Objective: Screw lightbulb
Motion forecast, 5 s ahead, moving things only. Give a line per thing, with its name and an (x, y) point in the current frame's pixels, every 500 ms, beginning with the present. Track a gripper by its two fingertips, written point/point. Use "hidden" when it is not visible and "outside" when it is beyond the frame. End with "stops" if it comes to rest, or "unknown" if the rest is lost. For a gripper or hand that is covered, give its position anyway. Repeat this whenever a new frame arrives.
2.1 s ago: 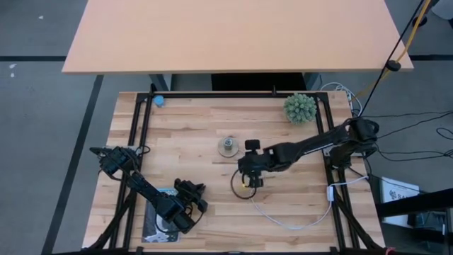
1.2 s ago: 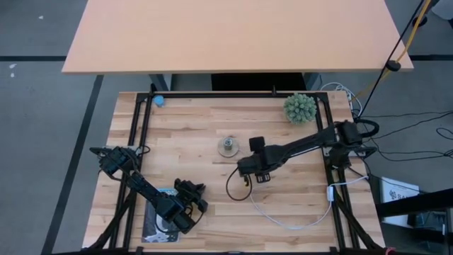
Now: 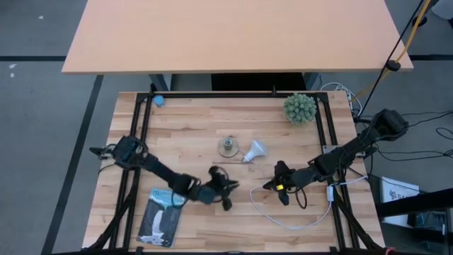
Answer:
white lightbulb: (256, 150) (257, 151) (257, 149) (252, 148) (249, 148) (250, 148) (255, 148) (258, 147) (260, 146) (260, 145) (260, 141)
robot's left gripper: (239, 182)/(240, 184) (228, 119)/(228, 120) (222, 141)/(222, 142) (221, 145)/(221, 145) (218, 145)/(219, 145) stops
robot's right gripper: (263, 187)/(263, 187) (261, 175)/(261, 175) (263, 162)/(263, 162) (262, 155)/(262, 155) (254, 151)/(257, 148) (252, 145)/(258, 142) (253, 151)/(262, 148) (252, 149)/(261, 149) (260, 154)/(268, 149) (260, 152)/(266, 148) (260, 147)/(265, 143)

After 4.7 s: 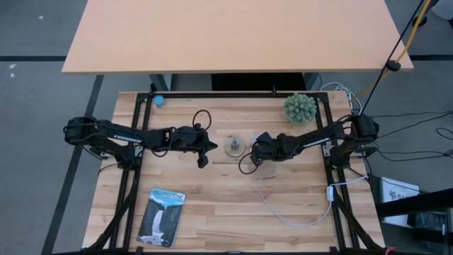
white lightbulb: (260, 145) (260, 139) (252, 130) (249, 126) stops
robot's left gripper: (217, 145)/(217, 146) (214, 147)/(215, 147) (226, 143)/(227, 144) (232, 124)/(232, 125) (232, 119)/(232, 119) (232, 119)/(232, 120) (232, 118)/(232, 119) (230, 114)/(230, 114) (230, 114)/(231, 115) (229, 109)/(229, 109) (230, 112)/(230, 113)
robot's right gripper: (260, 149)/(265, 146) (260, 146)/(264, 141) (246, 142)/(248, 136) (247, 133)/(247, 126) stops

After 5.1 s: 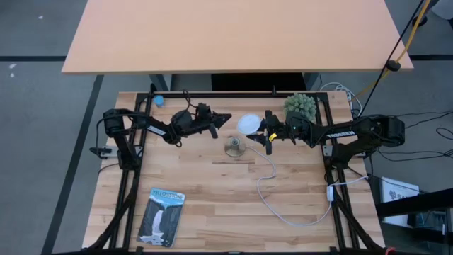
white lightbulb: (249, 125) (249, 126) (249, 126) (249, 126) (245, 126) (240, 125) (236, 125) (233, 127) (231, 130) stops
robot's left gripper: (231, 115)/(231, 116) (234, 124)/(234, 125) (233, 117)/(237, 125) (234, 116)/(239, 127) (237, 128)/(236, 140) (236, 124)/(237, 136) (231, 123)/(230, 135) (232, 125)/(231, 137) stops
robot's right gripper: (247, 135)/(247, 129) (247, 135)/(247, 129) (247, 135)/(247, 129) (247, 136)/(247, 130) (246, 139)/(246, 133) (233, 138)/(233, 132) (234, 133)/(235, 127) (228, 138)/(229, 132) (231, 141)/(232, 135) (230, 145)/(231, 139) (234, 145)/(235, 138)

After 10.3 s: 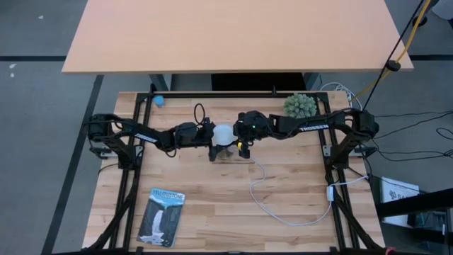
robot's right gripper: (227, 143)/(228, 137) (227, 141)/(227, 135) (226, 141)/(227, 135) (226, 142)/(226, 136) (226, 142)/(226, 135) (228, 143)/(228, 137) (228, 144)/(229, 138) (232, 143)/(232, 137) (232, 144)/(232, 138) (236, 145)/(237, 139) (245, 146)/(246, 141)

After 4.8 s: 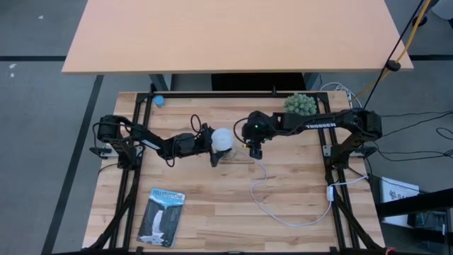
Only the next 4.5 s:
robot's right gripper: (243, 146)/(243, 140) (247, 148)/(248, 145) (242, 144)/(242, 142) (245, 144)/(245, 142) (244, 135)/(245, 134) (240, 138)/(240, 137) (237, 138)/(238, 136) (233, 136)/(233, 134) (231, 136)/(231, 136) (230, 136)/(230, 136)

